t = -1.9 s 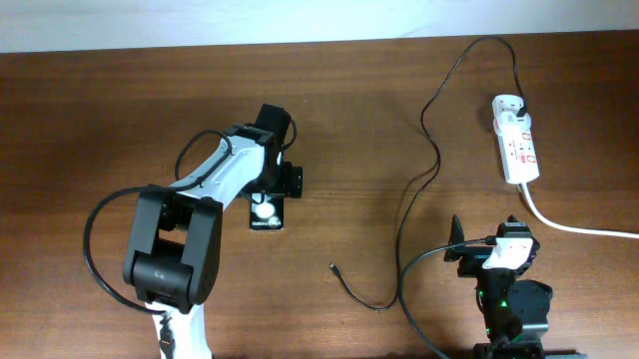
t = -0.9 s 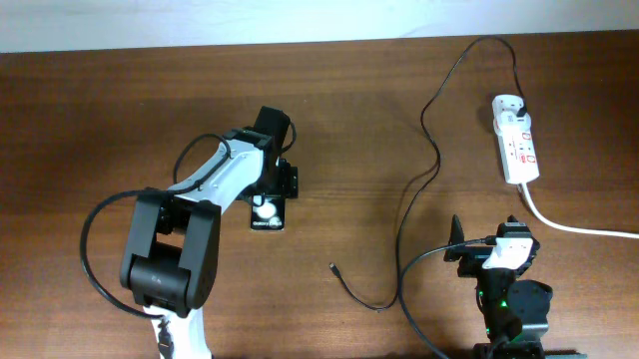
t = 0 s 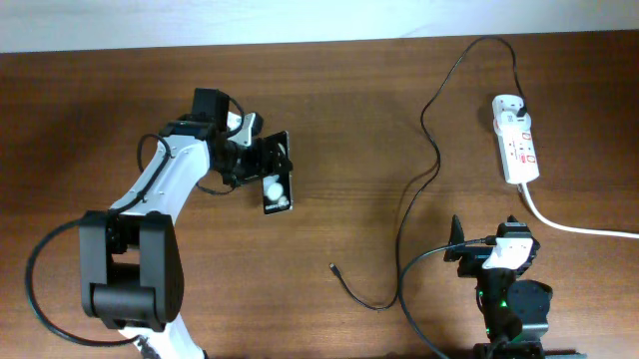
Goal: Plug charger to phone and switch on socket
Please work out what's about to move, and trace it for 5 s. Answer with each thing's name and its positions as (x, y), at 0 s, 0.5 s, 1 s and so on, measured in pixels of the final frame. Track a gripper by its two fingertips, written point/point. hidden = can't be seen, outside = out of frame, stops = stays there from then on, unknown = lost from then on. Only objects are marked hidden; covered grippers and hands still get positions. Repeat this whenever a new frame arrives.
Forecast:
black Galaxy phone: (277, 173) (284, 170) (284, 170) (284, 169) (284, 169) (284, 169) (284, 169) (284, 169) (286, 161) (276, 136) (274, 125)
robot's left gripper: (267, 175)/(292, 167) (273, 171)/(297, 166) (274, 170)/(297, 165) (274, 169)/(297, 164) (274, 169)/(297, 164) (274, 169)/(297, 164) (273, 169)/(297, 164) (273, 169)/(297, 164) (274, 167)/(300, 160) (289, 129)/(289, 134) (288, 124)/(286, 133)
robot's right gripper: (456, 217)/(508, 217) (456, 217)/(508, 217) (455, 217)/(507, 217) (458, 207)/(513, 204) (405, 175)/(432, 171) (302, 186)/(328, 179) (279, 187)/(301, 184) (284, 184)/(292, 183) (289, 185)/(289, 185) (282, 158)/(282, 158) (290, 140)/(290, 140)

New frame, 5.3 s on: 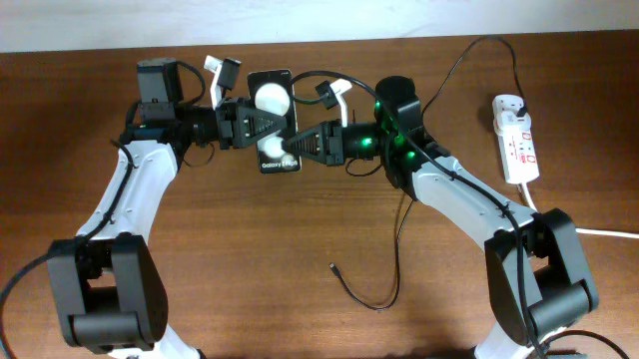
black Galaxy phone: (275, 121) (275, 118) (276, 115) (275, 129) (273, 165) (273, 186) (274, 196) (277, 198) (279, 198) (278, 188) (275, 172)
robot's left gripper: (285, 116)/(285, 122) (285, 117)/(284, 120) (283, 116)/(283, 120) (283, 118)/(283, 118) (269, 167)/(270, 166) (281, 195)/(281, 195) (276, 197)/(282, 198) (274, 196)/(285, 197) (281, 196)/(289, 197) (278, 195)/(284, 196) (281, 195)/(281, 195)
robot's right gripper: (285, 146)/(285, 145) (286, 144)/(286, 144) (287, 137)/(287, 137) (288, 140)/(289, 140) (355, 184)/(360, 185) (378, 202)/(384, 202) stops

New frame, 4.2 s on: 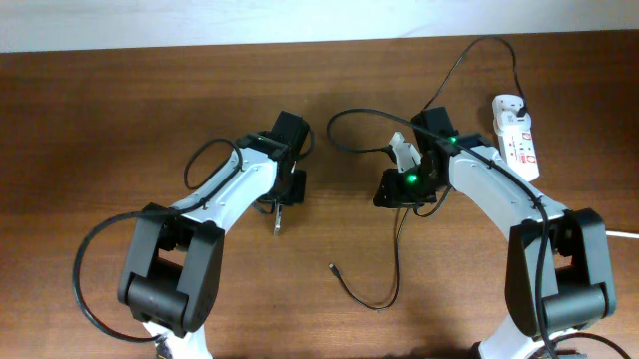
black Galaxy phone: (281, 198) (277, 182) (273, 165) (270, 149) (271, 152) stops
robot's left gripper: (280, 196)/(287, 197) (279, 195)/(283, 196) (284, 194)/(284, 194) (274, 149)/(274, 149) (277, 154)/(277, 154) stops
robot's right gripper: (376, 202)/(386, 202) (376, 202)/(386, 202) (380, 205)/(388, 204) (349, 259)/(361, 253) (345, 291)/(368, 279) (341, 290)/(363, 279) (343, 287)/(354, 282) (352, 257)/(355, 256) (335, 245)/(347, 243) (327, 254)/(340, 250) (332, 262)/(350, 255)

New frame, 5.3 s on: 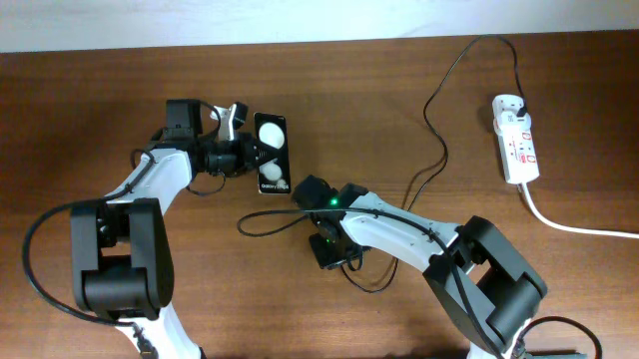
black Galaxy phone: (273, 154) (271, 153) (269, 153) (267, 151) (265, 145) (263, 142) stops
black charger cable: (437, 167) (437, 167) (437, 167) (433, 165) (415, 157) (405, 151) stops
robot's left gripper: (277, 153)/(278, 153) (277, 153)/(278, 153) (277, 153)/(278, 153) (267, 149)/(267, 149) (269, 146)/(269, 146) stops
robot's right gripper: (331, 262)/(340, 258) (328, 263)/(340, 258) (331, 261)/(338, 258) (313, 246)/(313, 246) (264, 219)/(264, 219) (272, 212)/(272, 212) (268, 209)/(268, 209) (269, 203)/(270, 203) stops

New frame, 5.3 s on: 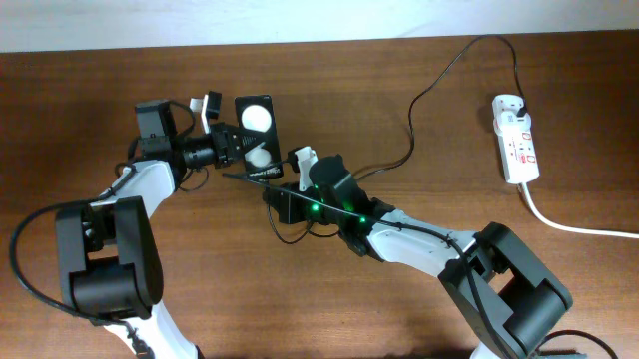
black Galaxy phone: (259, 137) (260, 139) (274, 160) (282, 171) (287, 173) (291, 174) (296, 176) stops
robot's left gripper: (266, 138)/(266, 138) (266, 139)/(266, 139) (278, 158)/(278, 158) (286, 171)/(287, 171) (286, 172)/(291, 171) (281, 173)/(295, 170) (280, 172)/(294, 169) (230, 174)/(266, 159) stops
robot's right gripper: (266, 193)/(267, 193) (256, 185)/(275, 182) (350, 203)/(389, 207) (387, 223)/(431, 229) (387, 222)/(431, 229) (387, 222)/(431, 229) (387, 222)/(431, 229) (387, 222)/(431, 229) (394, 217)/(403, 218) (534, 120)/(548, 129) (550, 139)/(592, 169)

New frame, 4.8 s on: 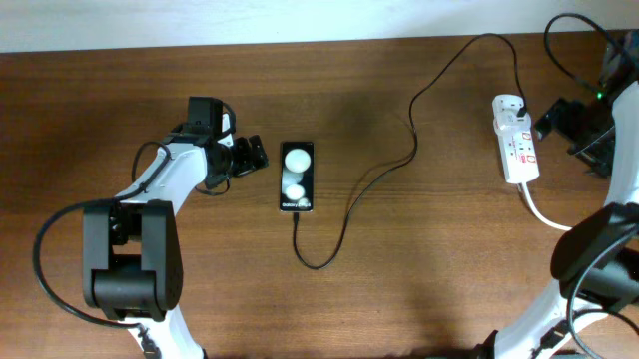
robot's right gripper: (542, 138)/(586, 170) (551, 128)/(589, 157) (530, 134)/(564, 163) (529, 135)/(561, 165) (529, 135)/(561, 165) (527, 139)/(559, 170) (530, 132)/(564, 160) (527, 136)/(562, 164) (523, 137)/(559, 164) (498, 153)/(538, 172) (505, 157)/(545, 176)

